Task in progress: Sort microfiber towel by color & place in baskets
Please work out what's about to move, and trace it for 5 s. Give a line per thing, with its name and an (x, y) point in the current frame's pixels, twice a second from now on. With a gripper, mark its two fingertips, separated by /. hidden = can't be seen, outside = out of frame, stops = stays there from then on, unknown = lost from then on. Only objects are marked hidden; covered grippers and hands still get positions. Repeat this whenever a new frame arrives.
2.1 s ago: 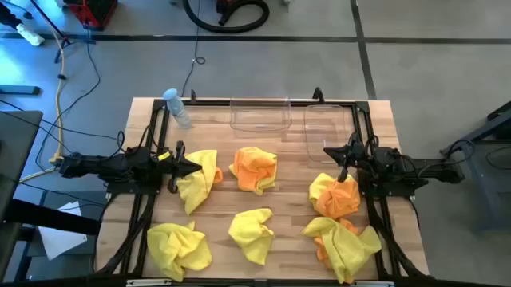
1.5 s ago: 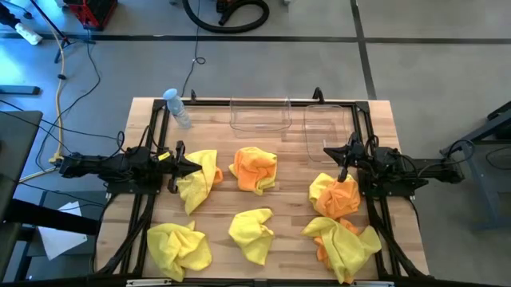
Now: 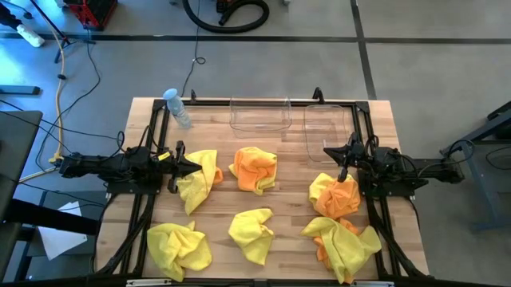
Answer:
yellow microfiber towel: (196, 179) (196, 179) (196, 179) (196, 179) (196, 179) (196, 179) (196, 179) (196, 179) (196, 179) (200, 168) (207, 150)
robot's left gripper: (202, 168)/(202, 168) (202, 168)/(202, 168) (202, 165)/(202, 165) (202, 160)/(202, 161) (202, 152)/(202, 161) (202, 141)/(205, 150) (200, 157)/(204, 166) (194, 171)/(198, 179) (194, 179)/(195, 181) (190, 173)/(190, 173) (199, 137)/(199, 137)

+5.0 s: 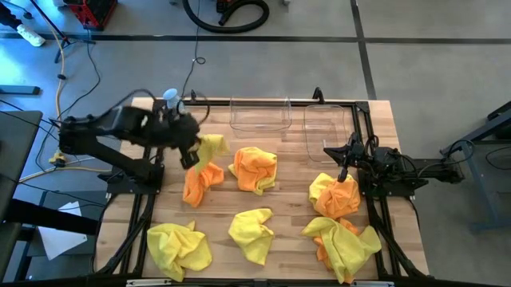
yellow microfiber towel: (207, 150) (242, 119) (259, 111) (261, 116) (262, 120) stops
robot's left gripper: (199, 137)/(199, 137) (241, 106)/(241, 106) (255, 94)/(255, 94) (259, 109)/(259, 109) (259, 113)/(261, 117) (260, 100)/(266, 104) (260, 111)/(265, 114) (261, 118)/(265, 121) (263, 106)/(267, 110) (255, 112)/(258, 117) (230, 129)/(233, 135)

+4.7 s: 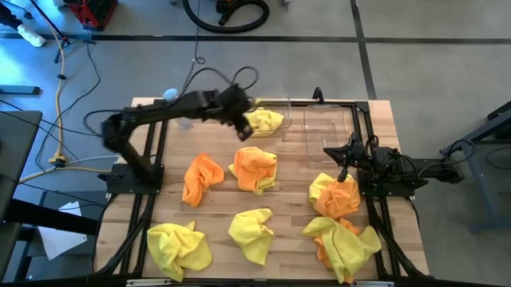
orange microfiber towel: (254, 168) (254, 168) (254, 168) (254, 168) (254, 168) (254, 168) (254, 168) (258, 160) (276, 144) (319, 127) (326, 129)
robot's left gripper: (244, 118)/(248, 123) (223, 136)/(226, 142) (223, 152)/(224, 159) (225, 152)/(225, 159) (226, 150)/(226, 156) (221, 149)/(221, 155) stops
robot's right gripper: (323, 149)/(323, 149) (323, 149)/(323, 149) (324, 147)/(324, 147) (316, 138)/(316, 138) (280, 135)/(281, 132) (259, 152)/(260, 140) (259, 163)/(260, 153) (262, 161)/(262, 161) (290, 139)/(290, 139) (344, 117)/(344, 117) (335, 123)/(335, 123)

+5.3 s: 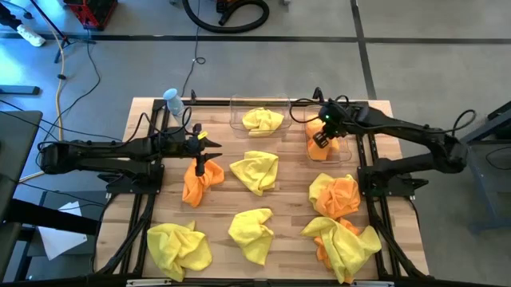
yellow microfiber towel: (255, 171) (255, 171) (255, 171) (255, 171) (255, 171) (255, 171) (255, 171) (255, 171) (257, 170) (259, 168) (258, 159)
robot's left gripper: (221, 147)/(222, 153) (222, 146)/(222, 153) (222, 147)/(222, 153) (221, 145)/(222, 151) (221, 143)/(222, 150) (220, 144)/(222, 150) (226, 150)/(227, 156) (251, 159)/(252, 165) (256, 166)/(257, 172) (255, 173)/(255, 174) (255, 143)/(255, 143)
robot's right gripper: (325, 130)/(325, 130) (320, 137)/(320, 137) (319, 137)/(323, 135) (327, 134)/(333, 132) (328, 147)/(334, 144) (325, 151)/(329, 147) (315, 171)/(318, 165) stops

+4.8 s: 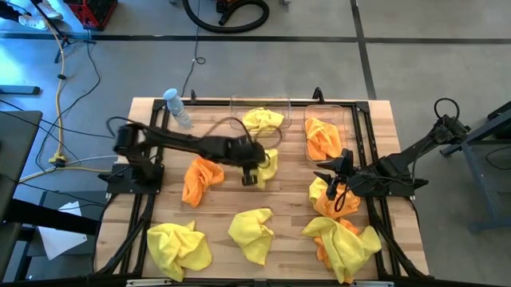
yellow microfiber towel: (260, 167) (255, 147) (250, 126) (248, 114) (250, 114) stops
robot's left gripper: (257, 162)/(257, 162) (252, 112)/(252, 112) (252, 102)/(252, 102) (251, 116)/(251, 116) (248, 112)/(250, 115) (250, 110)/(251, 117) (248, 113)/(249, 118) (246, 119)/(248, 124) (247, 114)/(249, 119) (246, 120)/(248, 125) (241, 161)/(242, 167)

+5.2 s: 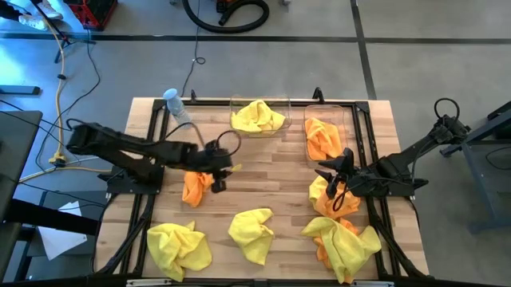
orange microfiber towel: (338, 198) (338, 198) (338, 198) (338, 198) (338, 198) (337, 194) (334, 163) (330, 132) (329, 130) (324, 131) (323, 133)
robot's left gripper: (231, 165)/(232, 170) (225, 159)/(225, 165) (224, 154)/(225, 160) stops
robot's right gripper: (315, 169)/(318, 163) (312, 170)/(315, 165) (327, 194)/(334, 191) (326, 202)/(332, 198) (321, 201)/(322, 201) (323, 182)/(323, 182) (336, 134)/(336, 134) (361, 92)/(361, 92) (347, 99)/(347, 99) (346, 103)/(346, 103) (354, 99)/(354, 99)

